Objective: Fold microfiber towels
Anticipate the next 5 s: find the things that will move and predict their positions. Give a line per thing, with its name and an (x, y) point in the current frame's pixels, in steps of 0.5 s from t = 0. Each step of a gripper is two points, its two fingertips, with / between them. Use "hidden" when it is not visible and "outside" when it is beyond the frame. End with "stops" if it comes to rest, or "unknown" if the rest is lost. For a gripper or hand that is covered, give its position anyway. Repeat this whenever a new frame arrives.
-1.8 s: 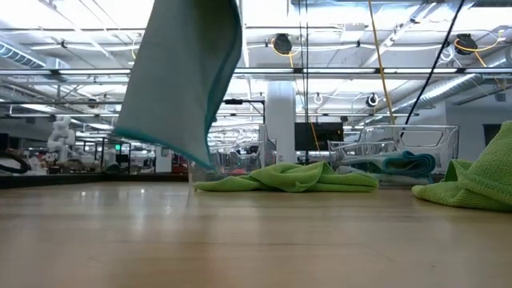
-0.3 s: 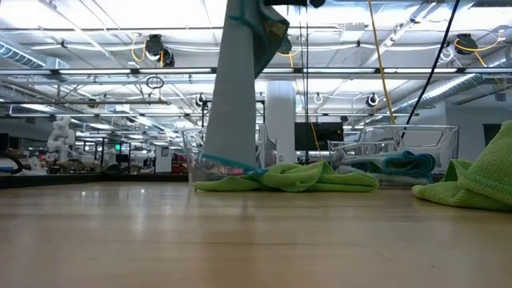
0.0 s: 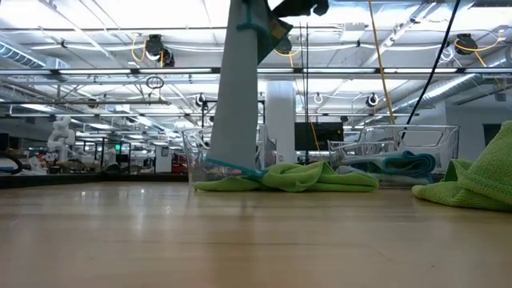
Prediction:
pale blue towel with teal trim: (242, 91) (238, 82) (232, 78) (228, 77) (228, 74) (239, 63) (232, 62) (237, 65) (251, 77) (267, 91) (277, 107)
robot's right gripper: outside/(272, 15) (253, 14)/(280, 23) (260, 19)/(276, 24) (262, 19)/(270, 22) (270, 3)/(270, 3) outside outside outside outside outside outside

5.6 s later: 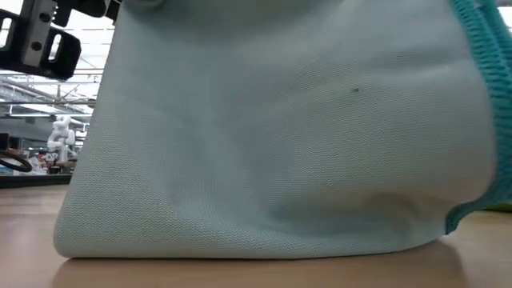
pale blue towel with teal trim: (282, 130) (280, 141) (306, 103) (299, 116) (288, 137) (278, 158) (276, 166) (274, 193) (274, 206) (274, 206) (278, 206)
robot's left gripper: outside (203, 21)/(205, 17) outside outside outside (201, 67)/(203, 66) (208, 84)/(212, 78) (190, 100)/(213, 70) (145, 97)/(166, 65) (94, 14)/outside (112, 119)/outside
robot's right gripper: outside (393, 60)/(393, 60) outside outside (400, 5)/(400, 5) (377, 103)/(377, 103) (361, 116)/(362, 121) (391, 100)/(392, 118) (374, 69)/(382, 91) (364, 16)/(365, 57) (374, 24)/(372, 60)

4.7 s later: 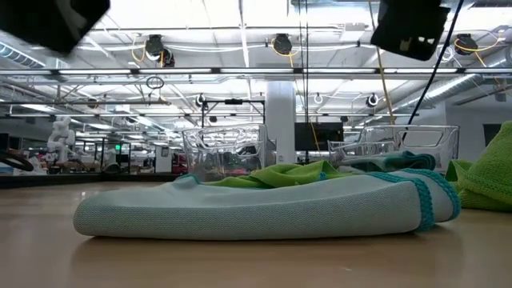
pale blue towel with teal trim: (274, 206) (282, 206) (290, 205) (297, 200) (304, 178) (308, 165) (309, 161) (311, 146) (301, 146) (295, 161) (291, 176)
robot's left gripper: (70, 43)/outside (141, 151)/(50, 199) (167, 202)/(117, 236) (174, 213)/(171, 215) (234, 107)/(234, 106) (257, 112)/(257, 112) (254, 118)/(254, 117) (238, 116)/(239, 115) (195, 111)/(195, 108) (195, 144)/(196, 142) (189, 152)/(191, 149)
robot's right gripper: outside/(373, 43) (379, 49)/(377, 83) (377, 49)/(378, 83) (370, 36)/(370, 71) (389, 6)/(360, 64) (451, 147)/(381, 163) (409, 213)/(374, 206) (396, 117)/(396, 117) (389, 69)/(389, 71) (345, 106)/(345, 107) (334, 124)/(335, 138)

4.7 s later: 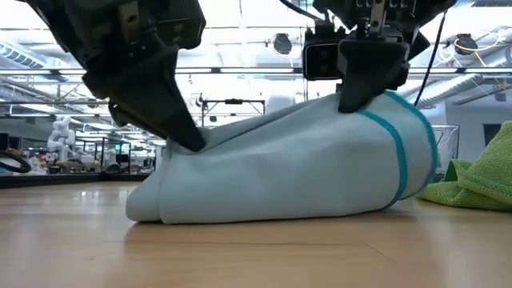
pale blue towel with teal trim: (294, 168) (288, 182) (286, 183) (286, 183) (276, 190) (290, 182) (290, 182) (290, 182) (289, 181) (275, 160) (257, 107)
robot's left gripper: (191, 150)/(192, 149) (184, 156)/(188, 150) (219, 64)/(228, 41) (265, 142)/(266, 140) (237, 211)/(238, 210) (248, 82)/(250, 54) (171, 174)/(124, 169) (189, 172)/(140, 198) (188, 233)/(159, 253) (209, 144)/(207, 144) (236, 26)/(236, 23)
robot's right gripper: (343, 113)/(343, 117) (333, 125)/(335, 144) (298, 16)/(296, 41) (292, 121)/(292, 121) (308, 211)/(308, 211) (331, 122)/(331, 122) (396, 112)/(396, 112) (421, 131)/(421, 131) (409, 119)/(409, 119) (358, 14)/(358, 14) outside

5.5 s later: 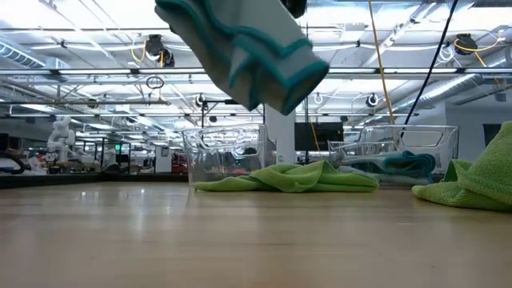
pale blue towel with teal trim: (250, 44) (258, 42) (254, 45) (268, 42) (282, 39) (296, 34) (306, 33) (297, 47) (282, 72) stops
robot's left gripper: outside outside outside outside (237, 9)/outside (274, 18)/outside (289, 11)/(292, 5) (282, 34)/(283, 33) (274, 49)/(274, 48) (272, 48)/(273, 47) (274, 44)/(275, 43)
robot's right gripper: outside outside outside/(241, 4) (252, 10)/(252, 12) (275, 15)/(275, 16) outside/(287, 1) outside (317, 11)/(319, 20) (293, 11)/(296, 31) (285, 7)/(284, 27) (278, 34)/(277, 46)

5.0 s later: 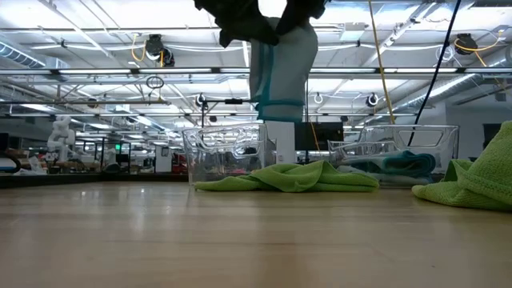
pale blue towel with teal trim: (283, 69) (298, 61) (348, 72) (356, 114) (352, 118) (357, 130) (367, 134) (373, 141) (379, 148) (384, 154) (384, 154)
robot's left gripper: (274, 44)/(275, 43) (271, 44)/(275, 38) (251, 60)/(264, 45) (253, 58)/(263, 43) (254, 55)/(264, 40) (253, 57)/(264, 43) (253, 57)/(263, 43) (260, 50)/(270, 35) (260, 49)/(271, 34) (261, 45)/(272, 28) (262, 44)/(273, 27)
robot's right gripper: (278, 34)/(277, 46) (293, 32)/(293, 33) (342, 48)/(341, 49) (349, 91)/(348, 91) (349, 105)/(349, 104) (354, 110)/(354, 109) (361, 119)/(361, 118) (374, 127)/(374, 127) (375, 125)/(375, 125) (373, 95)/(378, 99) (369, 110)/(374, 113)

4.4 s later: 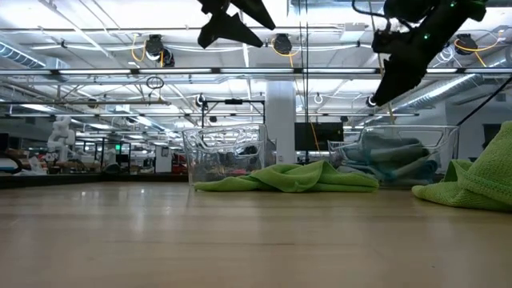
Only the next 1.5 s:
robot's left gripper: (261, 45)/(272, 29) (262, 44)/(272, 28) (262, 37)/(274, 17) (228, 34)/(242, 8)
robot's right gripper: (375, 102)/(378, 105) (369, 103)/(376, 108) (377, 138)/(377, 138) (374, 113)/(377, 114)

